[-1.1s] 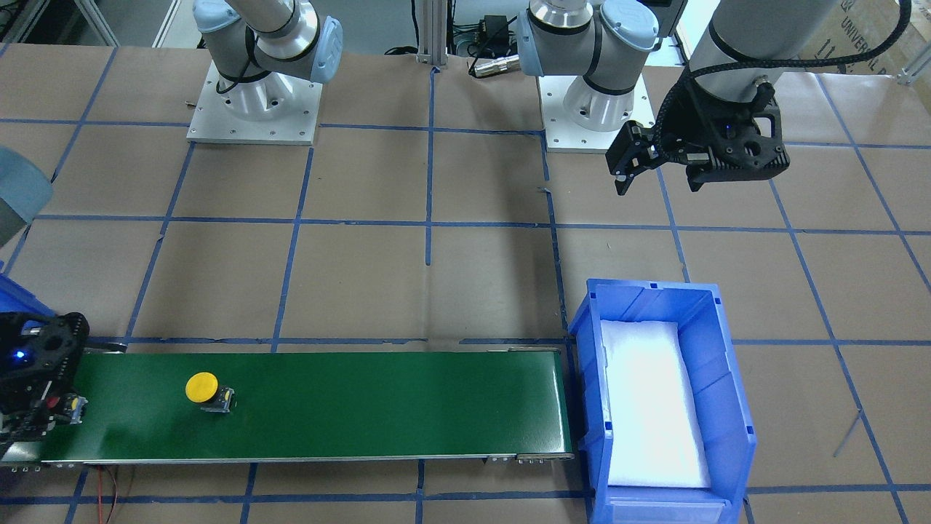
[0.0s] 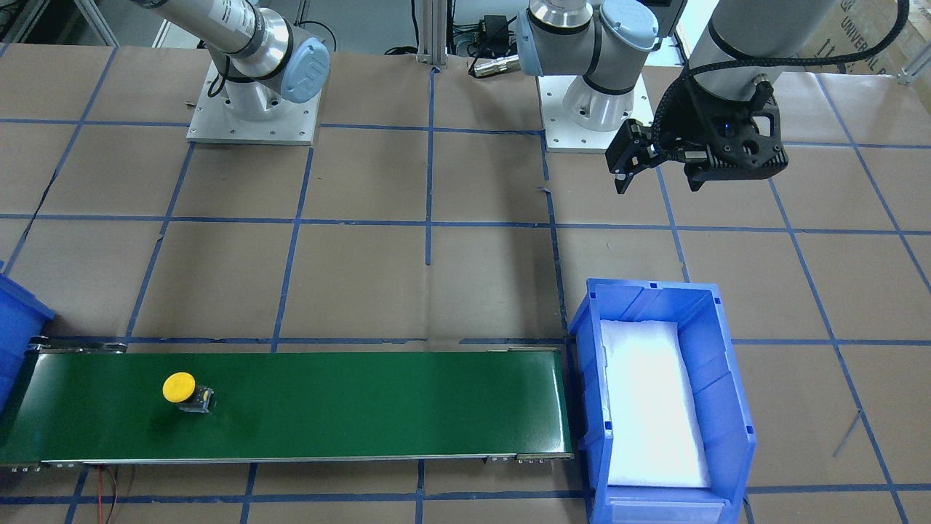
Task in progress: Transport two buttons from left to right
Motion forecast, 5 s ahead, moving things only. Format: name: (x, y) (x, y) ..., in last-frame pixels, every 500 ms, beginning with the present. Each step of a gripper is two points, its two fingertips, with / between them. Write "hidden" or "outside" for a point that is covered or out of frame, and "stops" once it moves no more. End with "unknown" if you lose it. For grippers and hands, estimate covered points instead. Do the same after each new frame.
yellow push button: (186, 392) (176, 392) (165, 392) (156, 392) (145, 392) (137, 392) (129, 392) (120, 394) (110, 395) (100, 398) (59, 396)
robot's right gripper: outside outside outside outside outside (69, 368)/(49, 435) (106, 368)/(90, 430) (110, 369)/(94, 430) (113, 369)/(96, 430) (110, 381)/(98, 424) (88, 395)/(80, 419)

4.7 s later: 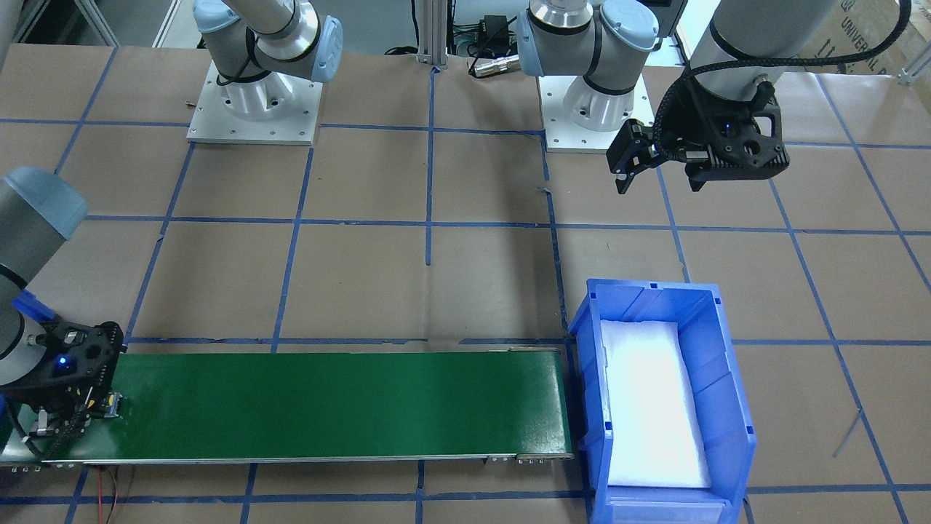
yellow push button: (96, 399) (37, 395) hidden hidden hidden hidden hidden hidden hidden hidden hidden
robot's right gripper: (105, 391)/(98, 417) (57, 391)/(47, 416) outside outside outside outside outside outside (9, 154)/outside (185, 161)/(102, 192) (219, 169)/(134, 191)

